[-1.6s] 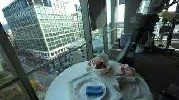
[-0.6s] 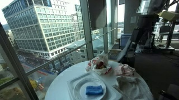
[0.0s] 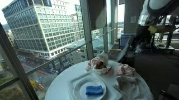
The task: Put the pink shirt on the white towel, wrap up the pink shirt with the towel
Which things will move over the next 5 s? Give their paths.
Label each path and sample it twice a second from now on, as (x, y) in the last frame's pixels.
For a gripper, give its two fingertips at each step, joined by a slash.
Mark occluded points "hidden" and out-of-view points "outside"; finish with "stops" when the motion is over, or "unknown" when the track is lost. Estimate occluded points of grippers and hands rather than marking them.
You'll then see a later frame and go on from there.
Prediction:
pink shirt: (125, 70) (125, 70) (125, 70) (125, 70) (124, 71) (124, 71) (125, 71) (127, 70) (130, 68) (130, 67) (129, 76)
gripper: (142, 49)/(132, 51) (144, 60)/(134, 61) (139, 65)/(130, 65) (134, 67)/(126, 67) (131, 67)/(123, 67) (127, 70)/(122, 70) (127, 72)/(125, 71) (130, 66)/(129, 66) (131, 60)/(130, 60) (130, 55)/(128, 55) (130, 64)/(128, 64)

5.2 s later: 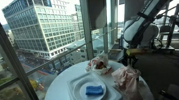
pink shirt: (128, 81) (127, 86) (126, 88) (127, 88) (124, 82) (121, 75) (116, 75) stops
white towel: (133, 91) (133, 91) (133, 91) (133, 90) (131, 85) (129, 80) (124, 78) stops
gripper: (129, 70)/(127, 70) (127, 78)/(125, 78) (122, 85)/(121, 85) (124, 88)/(123, 88) (125, 79)/(124, 79) (121, 75)/(120, 75) (114, 75)/(113, 75) (121, 73)/(115, 73) (128, 69)/(119, 68) (135, 73)/(124, 72) (139, 79)/(129, 80)

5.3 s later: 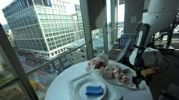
pink shirt: (116, 74) (116, 74) (116, 74) (116, 74) (116, 74) (116, 73) (116, 72) (114, 73) (111, 73) (110, 75) (112, 77)
white towel: (123, 78) (123, 78) (123, 78) (122, 78) (121, 77) (118, 76) (116, 75) (114, 74) (112, 74) (111, 74) (112, 76)
gripper: (147, 85)/(138, 88) (147, 81)/(141, 86) (142, 83)/(135, 87) (141, 85)/(135, 89) (137, 85)/(134, 88) (136, 83)/(136, 84) (131, 70)/(131, 70) (122, 64)/(122, 64) (110, 64)/(110, 64) (108, 70)/(108, 70) (113, 74)/(110, 74)

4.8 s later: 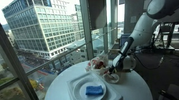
pink shirt: (111, 76) (112, 77) (118, 80) (121, 81) (123, 82) (125, 82) stops
white towel: (111, 76) (113, 76) (118, 79) (121, 81) (123, 81) (124, 81) stops
gripper: (112, 74)/(110, 74) (114, 76)/(114, 76) (119, 79)/(118, 79) (124, 81)/(120, 81) (127, 79)/(119, 79) (125, 77)/(116, 77) (122, 79)/(113, 76) (121, 82)/(112, 77) (116, 85)/(108, 80) (118, 89)/(111, 83) (114, 89)/(110, 87)

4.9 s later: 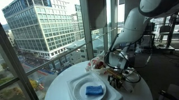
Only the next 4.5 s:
pink shirt: (124, 83) (123, 83) (126, 82) (132, 80) (137, 79) (136, 79) (129, 79) (121, 79) (118, 79) (118, 79)
white towel: (124, 82) (123, 82) (126, 81) (131, 79) (136, 77) (135, 79) (128, 78) (121, 78) (118, 78) (117, 79)
gripper: (114, 90)/(110, 87) (112, 88)/(111, 87) (113, 79)/(112, 79) (125, 77)/(124, 76) (139, 73)/(137, 73) (141, 78)/(140, 77) (130, 76)/(129, 75) (121, 78)/(120, 77) (123, 81)/(121, 79) (136, 82)/(127, 79)

